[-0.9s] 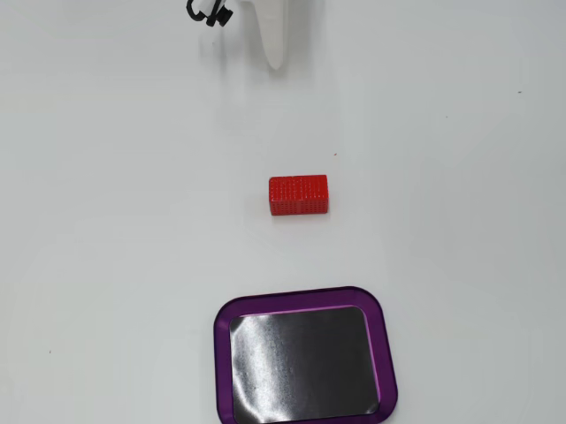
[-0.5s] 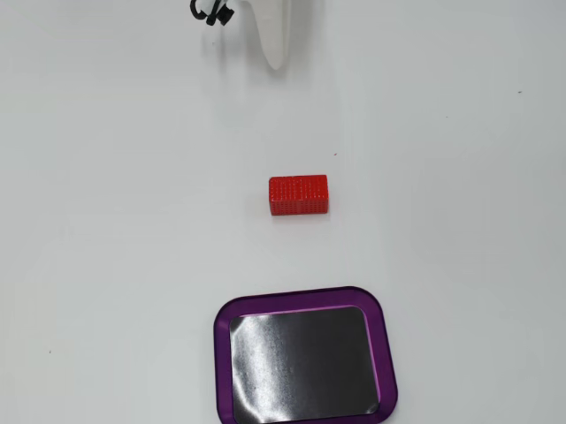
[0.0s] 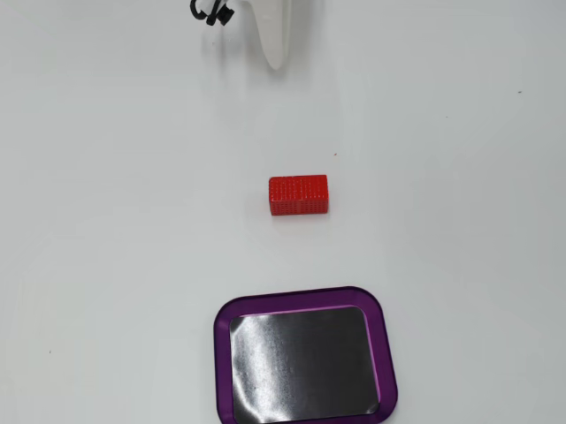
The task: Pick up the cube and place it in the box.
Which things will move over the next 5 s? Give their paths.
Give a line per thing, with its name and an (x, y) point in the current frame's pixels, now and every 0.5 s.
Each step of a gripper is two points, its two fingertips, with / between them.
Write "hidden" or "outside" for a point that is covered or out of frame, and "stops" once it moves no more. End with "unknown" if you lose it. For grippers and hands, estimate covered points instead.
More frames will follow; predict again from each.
red rectangular block: (299, 195) (299, 195) (299, 195) (299, 195) (299, 195) (299, 195) (299, 193) (299, 189) (311, 208) (322, 228) (325, 276)
white robot gripper: (276, 68)/(278, 64) (274, 67)/(275, 63) (258, 61)/(261, 53) (262, 157)/(266, 128) (270, 220)/(272, 166) (295, 227)/(292, 169) (310, 219)/(306, 169) (313, 197)/(309, 172) (329, 204)/(319, 185) (344, 212)/(330, 199) (345, 262)/(332, 248)

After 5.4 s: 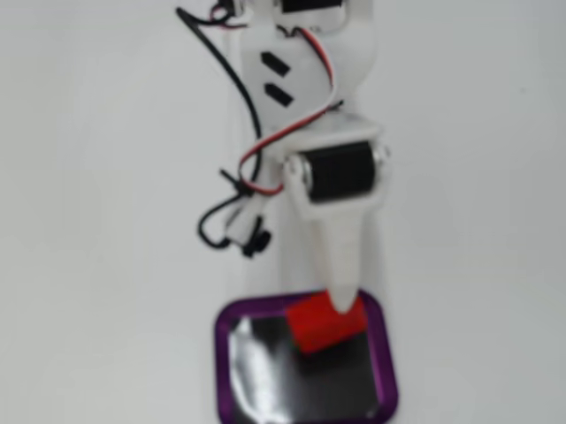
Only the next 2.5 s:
red rectangular block: (326, 321) (331, 322) (336, 323) stops
white robot gripper: (343, 310)/(333, 295) outside outside outside outside (271, 72)/(273, 67)

